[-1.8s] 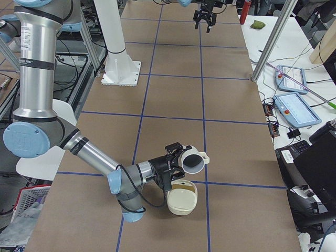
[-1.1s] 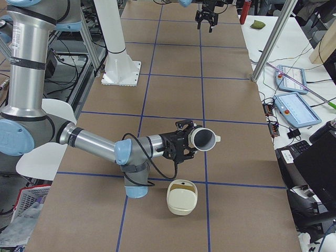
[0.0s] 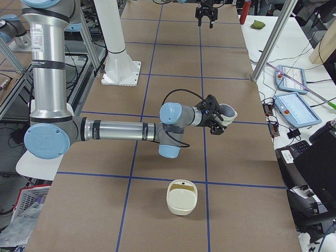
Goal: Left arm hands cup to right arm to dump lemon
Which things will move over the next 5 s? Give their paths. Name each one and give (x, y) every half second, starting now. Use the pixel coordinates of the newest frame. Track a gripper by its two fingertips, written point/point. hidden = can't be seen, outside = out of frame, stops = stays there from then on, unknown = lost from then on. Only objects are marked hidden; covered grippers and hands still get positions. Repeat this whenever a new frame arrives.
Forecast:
white mug: (225, 115) (217, 102) (210, 88) (202, 76) (196, 68) (192, 62) (192, 58) (192, 55) stops
robot's left gripper: (201, 29)/(211, 30) (202, 29)/(212, 30) (201, 31)/(210, 31) (197, 34)/(206, 35) (194, 36)/(203, 37) (194, 38)/(202, 39) (193, 40)/(200, 42) (189, 44)/(195, 46) (188, 46)/(193, 48) stops
robot's right gripper: (218, 113)/(225, 128) (217, 103)/(227, 113) (209, 88)/(218, 96) (197, 77)/(206, 84) (190, 72)/(199, 77) (187, 58)/(196, 64) (187, 56)/(196, 62) (187, 55)/(196, 60) stops

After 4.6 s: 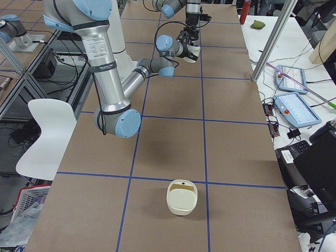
white mug: (192, 53) (192, 53) (192, 53) (192, 53) (192, 53) (193, 52) (195, 50) (196, 47) (200, 43) (206, 37) (207, 31)
robot's left gripper: (188, 47)/(192, 49) (188, 48)/(192, 49) (189, 48)/(191, 49) (190, 49)/(192, 50) (190, 50)/(191, 50) (191, 50)/(191, 50) (191, 49)/(191, 49) (193, 47)/(193, 47) (198, 41)/(198, 41) (204, 36)/(204, 36) (208, 29)/(208, 29)
robot's right gripper: (187, 53)/(196, 58) (187, 53)/(197, 59) (187, 53)/(197, 59) (187, 53)/(197, 58) (187, 53)/(197, 59) (186, 53)/(197, 59) (187, 54)/(197, 60) (187, 55)/(197, 61) (187, 56)/(197, 62) (194, 61)/(204, 67) (208, 73)/(217, 81)

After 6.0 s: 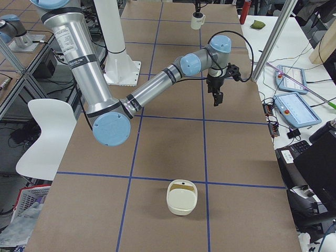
white mug: (197, 21) (193, 23) (188, 25) (184, 27) stops
robot's left gripper: (197, 19)/(197, 19) (191, 20)/(191, 20) (187, 21)/(187, 21) (185, 26)/(185, 26) (184, 27)/(184, 27) (184, 28)/(184, 28) (185, 26)/(185, 29) (188, 18)/(187, 23) (192, 5)/(190, 10) (189, 1)/(189, 6) outside/(188, 2)
robot's right gripper: (210, 93)/(216, 106) (203, 106)/(210, 120) (199, 116)/(206, 131) (197, 119)/(203, 135) (197, 119)/(203, 135) (197, 118)/(203, 134) (198, 118)/(203, 134) (197, 121)/(203, 137) (193, 128)/(198, 145) (181, 148)/(185, 167) (174, 161)/(176, 181)

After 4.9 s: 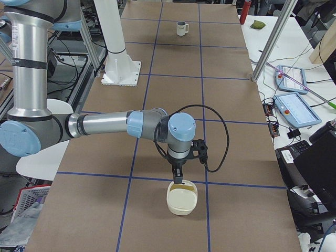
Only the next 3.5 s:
robot's right gripper: (174, 160)/(176, 180) (178, 161)/(179, 181) (183, 161)/(184, 181) (182, 159)/(184, 178) (181, 161)/(182, 180) stops

